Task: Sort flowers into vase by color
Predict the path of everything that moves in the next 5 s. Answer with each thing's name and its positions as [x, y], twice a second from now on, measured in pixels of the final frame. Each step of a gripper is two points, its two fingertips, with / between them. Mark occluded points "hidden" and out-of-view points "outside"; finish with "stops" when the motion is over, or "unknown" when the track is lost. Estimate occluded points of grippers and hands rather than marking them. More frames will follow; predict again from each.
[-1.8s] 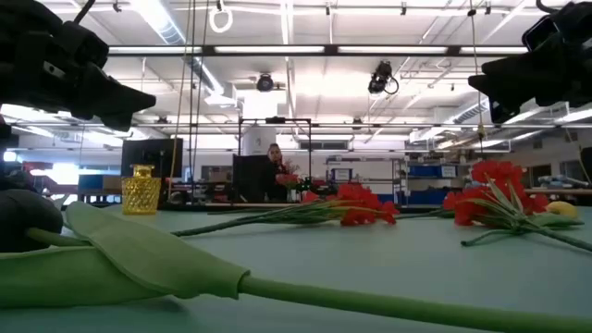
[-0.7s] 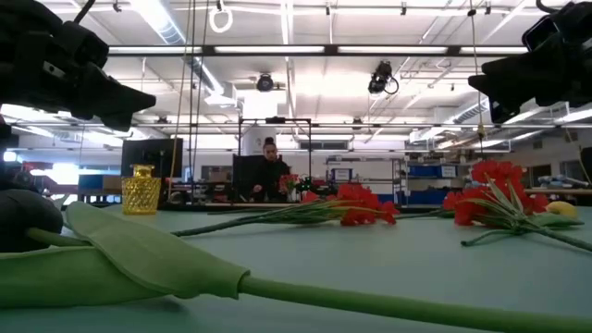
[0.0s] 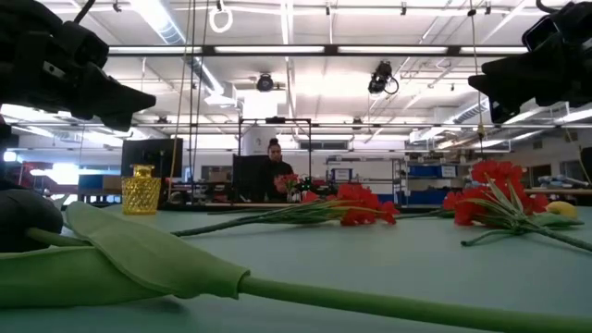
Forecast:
red flower bunch: [502, 201] [502, 201] [502, 201] [502, 201] [502, 201] [502, 201] [502, 201] [502, 201] [502, 201] [448, 166] [394, 132]
robot's left gripper: [152, 103]/[151, 103] [152, 104]/[151, 103] [152, 103]/[151, 103] [154, 90]/[153, 89] [163, 89]/[162, 87] [162, 89]/[162, 87] [162, 92]/[162, 90] [157, 106]/[157, 103] stops
robot's right gripper: [479, 72]/[466, 83] [479, 72]/[466, 83] [478, 64]/[465, 75] [460, 58]/[458, 76] [446, 80]/[446, 99] [429, 105]/[435, 124] [445, 130]/[466, 143] [519, 176]/outside [492, 223]/[557, 236] [523, 230]/[537, 232] [478, 187]/[481, 188]

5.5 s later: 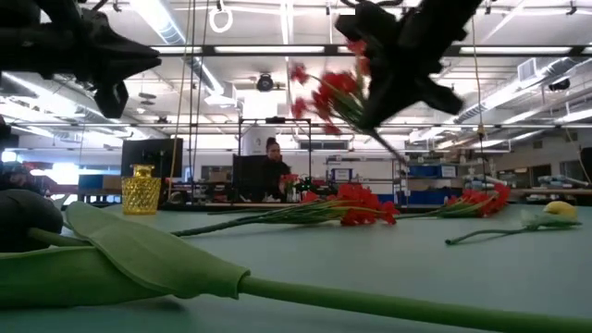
red flower bunch: [340, 97] [285, 28] [282, 24] [287, 25] [271, 23] [242, 23] [214, 24] [190, 33] [176, 47] [175, 48] [172, 52]
robot's left gripper: [161, 63]/[159, 55] [195, 51]/[193, 26] [255, 47]/[259, 27] [290, 32]/[293, 17] [278, 29]/[278, 28] [243, 32]/[243, 32] [215, 33]/[216, 32] [191, 40]/[191, 40] [177, 68]/[177, 68] stops
robot's right gripper: [357, 127]/[359, 128] [280, 53]/[281, 55] [278, 48]/[279, 50] [279, 50]/[279, 51] [294, 58]/[297, 66] [359, 4]/[360, 8] outside outside outside outside outside

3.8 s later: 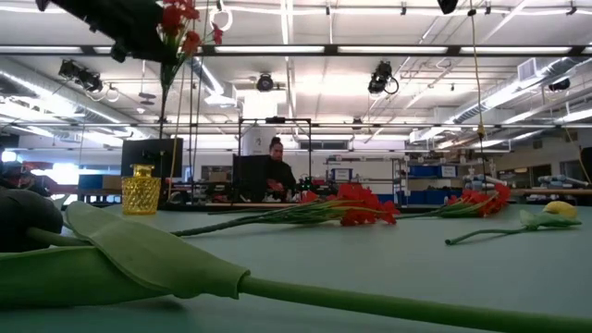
red flower bunch: [177, 46] [176, 48] [175, 49] [168, 57] [161, 57] [157, 64] [154, 78] [153, 92] [156, 105] [163, 122] [165, 126]
robot's left gripper: [178, 64]/[178, 63] [175, 67]/[176, 67] [175, 67]/[176, 66] [173, 67]/[174, 66] [158, 65]/[159, 64] [154, 80]/[155, 80] [156, 83]/[157, 83] [151, 100]/[153, 99] [142, 102]/[159, 97] [113, 86]/[132, 81] [76, 98]/[93, 87]

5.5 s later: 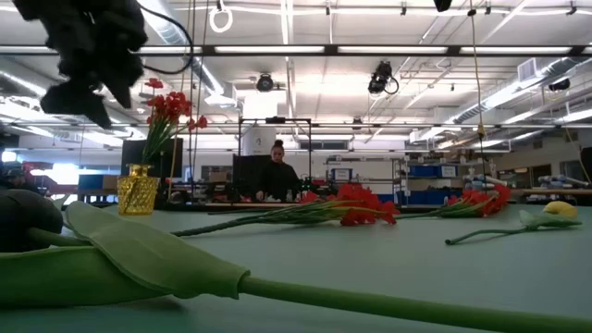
red flower bunch: [469, 203] [469, 203] [469, 203] [469, 203] [469, 203] [469, 203] [469, 203] [469, 203] [469, 203] [469, 203] [456, 203]
robot's left gripper: [111, 129]/[129, 108] [208, 153]/[228, 130] [268, 182]/[292, 162] [284, 154]/[307, 132] [282, 153]/[304, 132] [275, 158]/[293, 139] [254, 166]/[266, 150] [259, 146]/[272, 131] [253, 135]/[262, 120] [256, 135]/[266, 122] [254, 139]/[266, 128]
robot's right gripper: outside outside outside outside outside outside outside [412, 111]/[413, 112] [425, 174]/[437, 177] [431, 205]/[454, 209] [439, 220]/[451, 222]

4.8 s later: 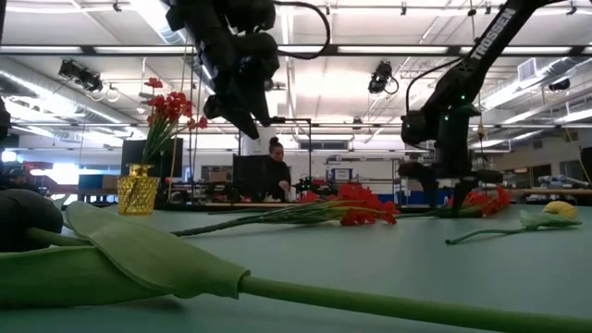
red flower bunch: [469, 205] [438, 199] [376, 91] [338, 20] [335, 10] [315, 9] [269, 10] [231, 11] [210, 11] [197, 14] [170, 33]
robot's left gripper: [255, 137]/[266, 125] [253, 140]/[267, 129] [292, 116]/[305, 98] [333, 49]/[341, 24] [340, 21]/[341, 18] [314, 10]/[314, 10] [270, 8]/[270, 7] [232, 1]/[232, 0] outside [196, 31]/[196, 30] [160, 69]/[161, 69]
robot's right gripper: [433, 216]/[452, 219] [429, 207]/[431, 207] [354, 112]/[355, 113] [334, 20]/[335, 22] [330, 4]/[330, 6] outside outside outside stops

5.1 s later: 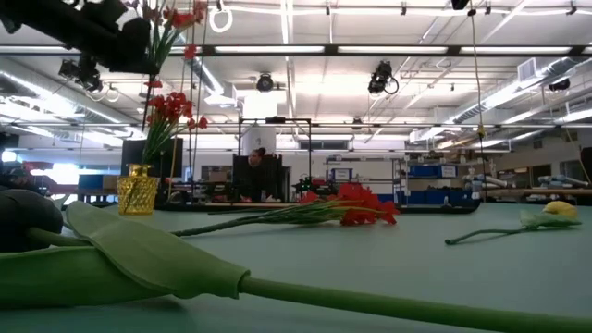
red flower bunch: [165, 37] [150, 49] [140, 70] [132, 91] [122, 105] [117, 110] stops
robot's left gripper: [158, 74]/[159, 73] [148, 82]/[150, 81] [140, 110]/[142, 110] [136, 127]/[141, 126] [125, 129]/[142, 125] [113, 100]/[130, 96] [128, 66]/[141, 61] [148, 62]/[160, 56] [187, 27]/[197, 15] [241, 41]/[250, 26] [232, 45]/[243, 31]

